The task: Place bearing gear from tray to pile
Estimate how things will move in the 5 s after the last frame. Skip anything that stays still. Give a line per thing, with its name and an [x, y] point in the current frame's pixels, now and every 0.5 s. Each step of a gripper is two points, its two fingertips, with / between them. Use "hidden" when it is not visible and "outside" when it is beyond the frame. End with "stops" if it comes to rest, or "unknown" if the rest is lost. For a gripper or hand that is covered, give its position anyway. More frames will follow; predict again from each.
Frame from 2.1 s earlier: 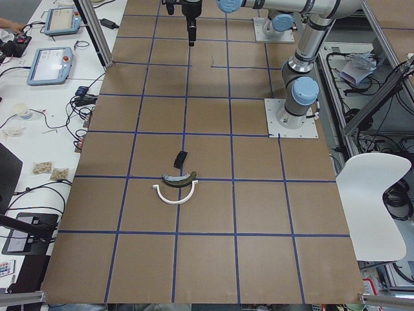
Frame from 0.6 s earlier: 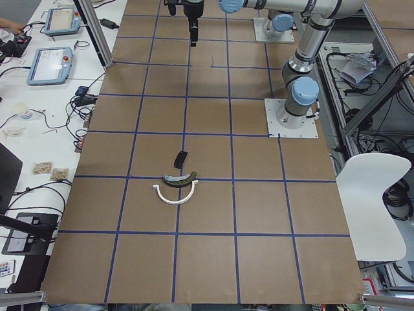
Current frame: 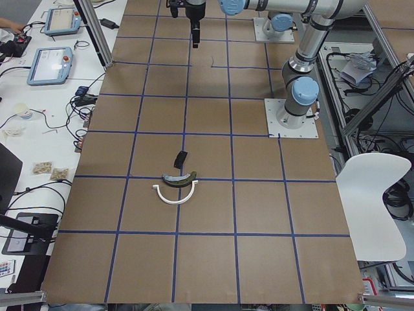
robot's right gripper: outside outside outside outside outside outside outside outside outside outside [197, 8]/[197, 7]

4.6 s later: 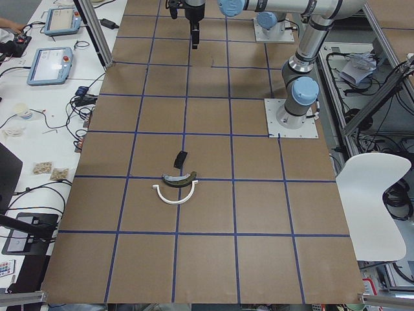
robot's left gripper: [195, 49]/[193, 35] [195, 49]/[194, 35] [195, 49]/[194, 35] [195, 49]/[194, 35] [196, 49]/[194, 35] [194, 51]/[193, 37] [185, 54]/[185, 41] [187, 56]/[187, 45] [195, 62]/[196, 51] [195, 68]/[195, 58] [196, 68]/[196, 59]
robot's right gripper: outside [197, 12]/[197, 11] [200, 43]/[200, 42] [202, 62]/[202, 60] [201, 65]/[201, 62] [194, 43]/[195, 35] [194, 7]/outside outside outside outside outside

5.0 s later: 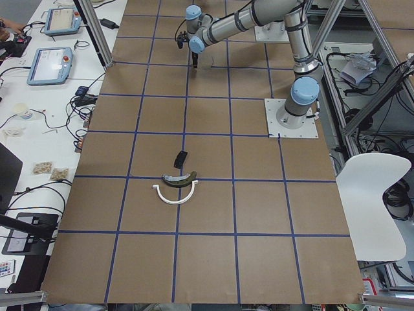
small black bearing gear: hidden hidden [192, 68] [185, 80] [182, 97] [187, 122] [192, 148] [193, 159] [193, 161] stops
robot's left gripper: [196, 68]/[196, 59] [197, 69]/[197, 63] [194, 65]/[194, 63] [183, 72]/[183, 70] [184, 109]/[184, 107] [192, 146]/[192, 144] [196, 155]/[197, 153] [194, 159]/[196, 151] [187, 151]/[191, 138] [183, 125]/[186, 112] [185, 100]/[187, 88]
robot's right gripper: outside outside outside outside outside outside [195, 6]/[196, 4] [193, 39]/[193, 36] [195, 60]/[195, 57] [196, 65]/[197, 60] [190, 38]/[191, 29]

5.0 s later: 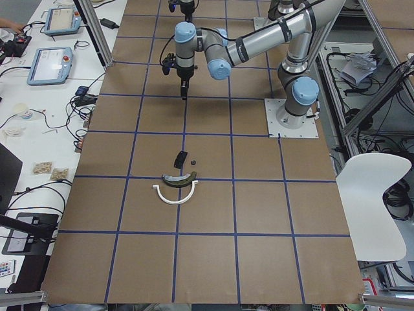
robot's left gripper: [185, 100]/[187, 88] [194, 75]/[194, 65] [198, 66]/[198, 56] [196, 70]/[196, 62] [199, 71]/[199, 65] [196, 66]/[196, 65] [196, 67]/[196, 66] [195, 66]/[194, 65] [195, 69]/[195, 62] [196, 72]/[195, 62] [195, 69]/[195, 66]
robot's right gripper: [190, 38]/[191, 29] [196, 6]/outside outside stops

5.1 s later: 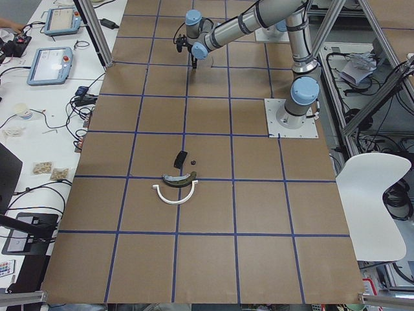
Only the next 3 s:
small black bearing gear: [195, 67] [194, 100] [192, 133] [192, 151] [193, 156] stops
robot's left gripper: [195, 69]/[195, 66] [186, 87]/[187, 84] [188, 133]/[188, 129] [195, 154]/[196, 150] [190, 155]/[192, 148] [186, 132]/[188, 116] [187, 72]/[186, 59]

